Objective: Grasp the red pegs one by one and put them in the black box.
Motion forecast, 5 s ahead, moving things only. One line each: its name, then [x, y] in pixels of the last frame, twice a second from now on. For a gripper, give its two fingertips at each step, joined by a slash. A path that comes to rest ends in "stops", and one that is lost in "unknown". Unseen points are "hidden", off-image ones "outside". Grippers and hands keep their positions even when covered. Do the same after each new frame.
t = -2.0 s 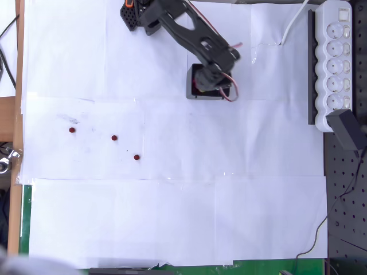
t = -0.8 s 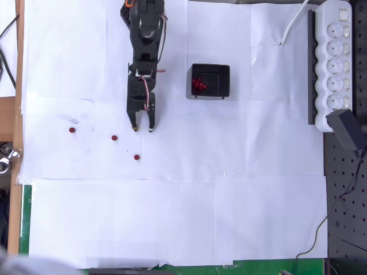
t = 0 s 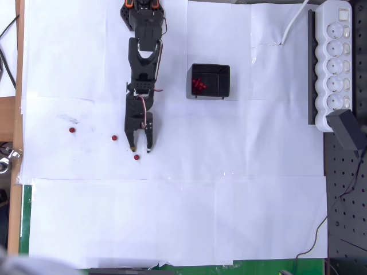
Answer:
red peg: [136, 157] [136, 157] [136, 157] [136, 158] hidden hidden hidden [198, 83] stops
black robot gripper: [133, 151]/[149, 152] [133, 155]/[148, 157] [132, 157]/[143, 158] [144, 149]/[152, 149] [194, 113]/[200, 110] [201, 84]/[208, 80] [201, 89]/[212, 82] [120, 105]/[138, 107] [109, 119]/[126, 123] [105, 128]/[122, 133] [106, 135]/[122, 140]

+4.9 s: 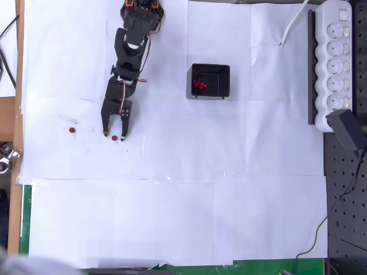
red peg: [114, 138] [114, 138] [114, 138] [114, 138] [115, 139] hidden hidden [198, 87] hidden [198, 87] [198, 87]
black robot gripper: [106, 135]/[122, 140] [107, 136]/[123, 141] [109, 138]/[124, 142] [110, 139]/[124, 143] [119, 133]/[127, 135] [159, 108]/[166, 106] [199, 82]/[205, 77] [201, 84]/[211, 78] [193, 96]/[206, 89] [100, 118]/[117, 123] [77, 117]/[92, 126]

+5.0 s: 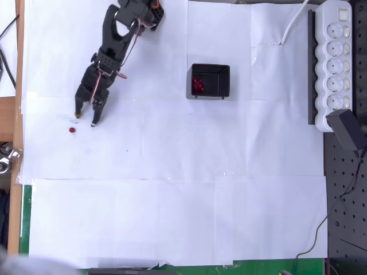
red peg: [72, 130] [72, 130] [72, 130] [74, 132] [73, 132] hidden hidden hidden [198, 89] stops
black robot gripper: [77, 117]/[92, 126] [70, 126]/[85, 135] [68, 128]/[82, 138] [70, 131]/[80, 137] [87, 126]/[94, 130] [166, 107]/[173, 105] [201, 88]/[208, 83] [200, 86]/[211, 79] [191, 87]/[204, 80] [161, 76]/[169, 73] [138, 66]/[143, 65]

